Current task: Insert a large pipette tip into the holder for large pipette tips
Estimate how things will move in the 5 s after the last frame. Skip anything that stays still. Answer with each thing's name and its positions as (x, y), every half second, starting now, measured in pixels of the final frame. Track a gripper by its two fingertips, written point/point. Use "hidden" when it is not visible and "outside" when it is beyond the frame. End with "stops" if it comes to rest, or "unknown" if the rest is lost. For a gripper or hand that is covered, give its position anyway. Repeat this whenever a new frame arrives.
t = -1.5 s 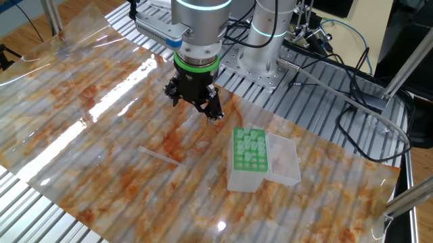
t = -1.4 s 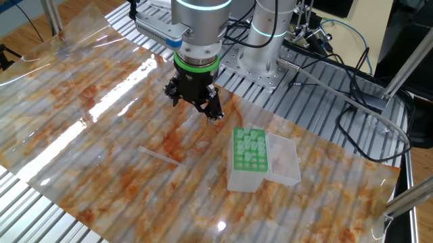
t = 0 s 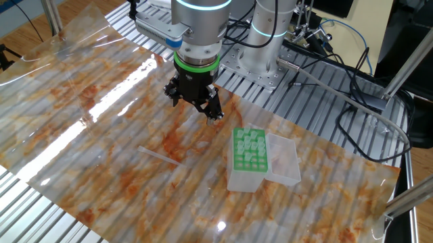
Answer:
gripper: (209, 122)/(176, 104) (207, 122)/(179, 106) (200, 120)/(187, 112) (194, 117)/(193, 117) (192, 119)/(192, 119) (187, 122)/(187, 122) (182, 123)/(182, 123) (179, 124)/(179, 124) (176, 125)/(176, 125) (174, 129)/(174, 129) (172, 134)/(172, 134)

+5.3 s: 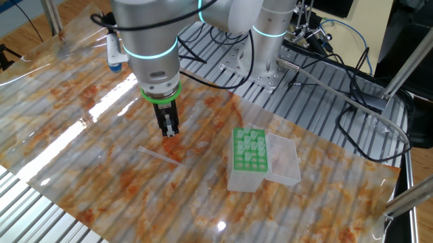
gripper: (171, 136)/(171, 136) (170, 140)/(170, 140) (169, 142)/(169, 142) (169, 145)/(169, 145) stops

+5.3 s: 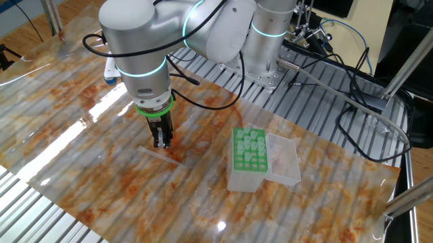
gripper: (168, 146)/(168, 146) (168, 146)/(168, 146) (168, 146)/(168, 146) (168, 146)/(168, 146) (162, 143)/(162, 143) (158, 143)/(158, 143) (153, 143)/(153, 143) (147, 144)/(147, 144) (144, 143)/(144, 143) (143, 146)/(144, 141) (142, 147)/(144, 141)

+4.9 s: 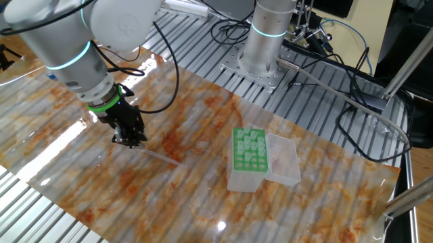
gripper: (143, 147)/(144, 141) (142, 148)/(144, 142) (140, 150)/(143, 144) (141, 151)/(143, 145) (140, 152)/(142, 147) stops

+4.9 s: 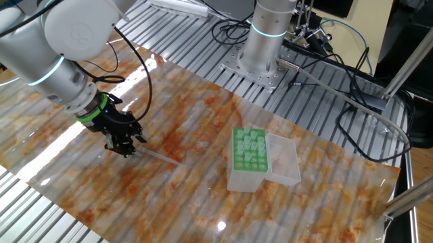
large clear pipette tip: (161, 157) (161, 157) (163, 154) (164, 152) (165, 148) (173, 146) (177, 144) (181, 140) (187, 137) (191, 133) (193, 130)
gripper: (141, 155)/(145, 143) (142, 154)/(146, 143) (143, 152)/(146, 144) (145, 149)/(146, 146) (145, 145)/(146, 142) (151, 141)/(152, 138) (154, 138)/(155, 135) (159, 133)/(160, 130) (162, 128)/(164, 125) (166, 124)/(167, 120) (170, 119)/(171, 116)

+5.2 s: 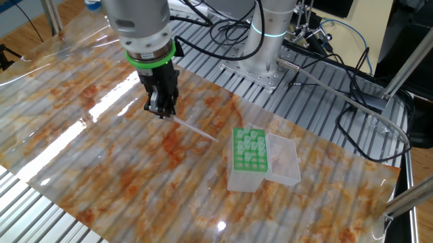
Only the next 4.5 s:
large clear pipette tip: (194, 129) (195, 129) (196, 128) (197, 127) (197, 126) (199, 126) (203, 125) (207, 124) (208, 126) (211, 128)
gripper: (170, 118)/(171, 115) (171, 117)/(172, 114) (171, 118)/(172, 114) (170, 119)/(171, 115) (172, 117)/(173, 114) (172, 118)/(173, 114) (179, 114)/(180, 110) (184, 111)/(186, 108) (186, 114)/(188, 111) (189, 115)/(191, 111)

